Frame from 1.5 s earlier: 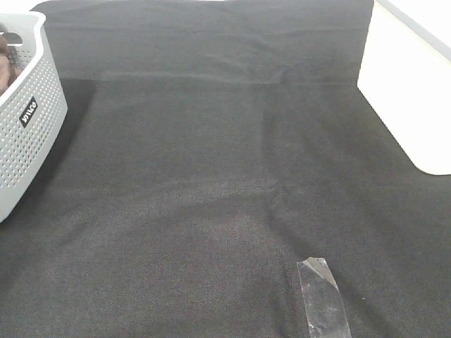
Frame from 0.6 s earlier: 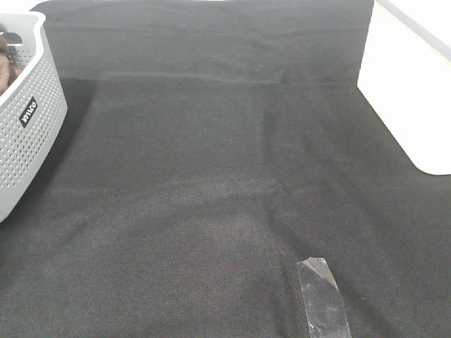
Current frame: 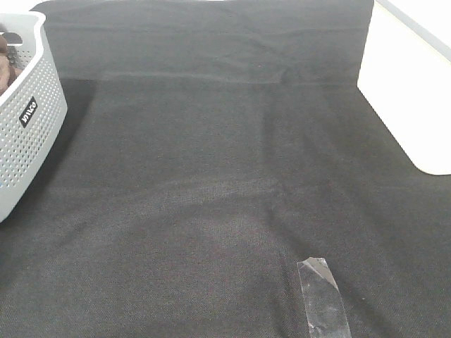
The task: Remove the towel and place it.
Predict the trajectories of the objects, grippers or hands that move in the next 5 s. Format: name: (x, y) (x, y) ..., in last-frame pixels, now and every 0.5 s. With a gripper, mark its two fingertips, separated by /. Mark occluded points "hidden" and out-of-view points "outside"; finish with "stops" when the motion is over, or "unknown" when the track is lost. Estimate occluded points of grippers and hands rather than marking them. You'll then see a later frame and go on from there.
brown towel: (5, 69) (5, 69) (5, 68) (7, 56) (54, 43) (101, 47) (119, 55) (118, 56) (115, 56) (118, 57) (124, 59)
right gripper: outside outside outside outside outside (337, 62)/(396, 21) (264, 82)/(311, 33) (181, 87)/(224, 43) (171, 70)/(192, 54) (180, 62)/(186, 56) outside

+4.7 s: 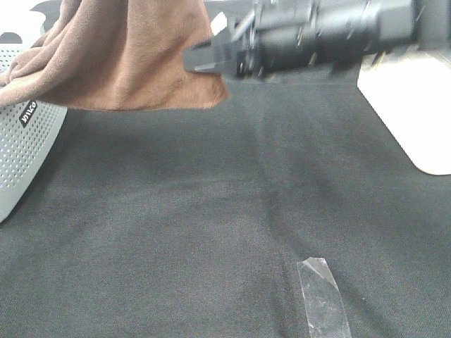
brown towel: (120, 58) (126, 60) (133, 62) (252, 68) (225, 55) (203, 49) (209, 52) (214, 54) (219, 57) (224, 59) (224, 58)

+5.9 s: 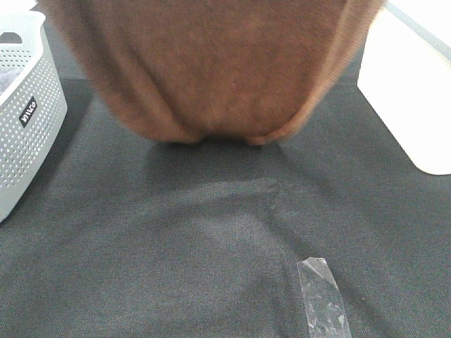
brown towel: (213, 62) (220, 89) (224, 122) (215, 189) (216, 214) (216, 233) (210, 248) (213, 253) (208, 254) (206, 251) (210, 250)
left gripper: outside outside outside outside (30, 284)/(21, 296) (48, 323)/(39, 333) outside outside outside outside outside
right gripper: outside outside (395, 71)/(402, 81) (416, 191)/(424, 202) (407, 225)/(416, 234) (402, 260)/(411, 268) (400, 318)/(409, 325) outside outside outside outside

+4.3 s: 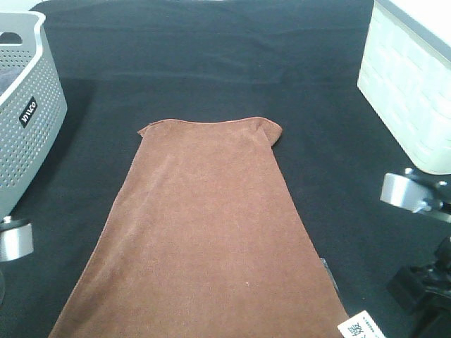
left gripper: outside outside outside outside (131, 334)/(39, 327) (125, 198)/(53, 189) (128, 133)/(71, 127) (138, 131)/(92, 133) (146, 135)/(107, 141) (149, 137)/(111, 144) (169, 136)/(135, 143)
right gripper: outside outside outside outside (378, 293)/(448, 296) (358, 188)/(415, 188) (333, 134)/(380, 135) (304, 125)/(342, 131) (278, 124)/(307, 135) (270, 125)/(296, 138) (253, 125)/(282, 136)

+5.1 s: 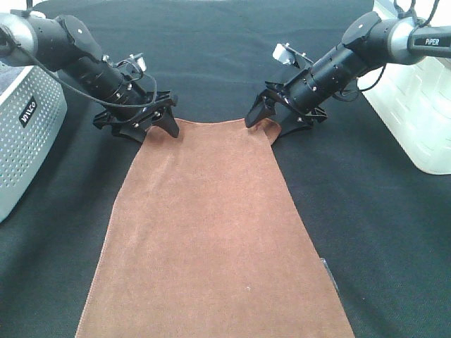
brown towel: (211, 250) (211, 250) (213, 247) (218, 231) (220, 217) (221, 202) (222, 204) (222, 210) (222, 213) (222, 217) (222, 219)
left gripper: (175, 135)/(143, 142) (163, 137)/(157, 138) (160, 133)/(156, 134) (159, 103)/(154, 105) (159, 70)/(155, 73) (159, 46)/(155, 50) (164, 56)/(160, 60) (170, 74)/(165, 77) (171, 82)/(167, 85) (169, 87)/(165, 91) (173, 79)/(163, 91)
right gripper: (248, 125)/(278, 136) (264, 132)/(273, 135) (282, 127)/(285, 128) (286, 94)/(290, 96) (280, 63)/(284, 65) (274, 36)/(279, 39) (274, 50)/(278, 53) (278, 71)/(282, 74) (278, 80)/(282, 83) (278, 86)/(282, 89) (276, 86)/(281, 90)

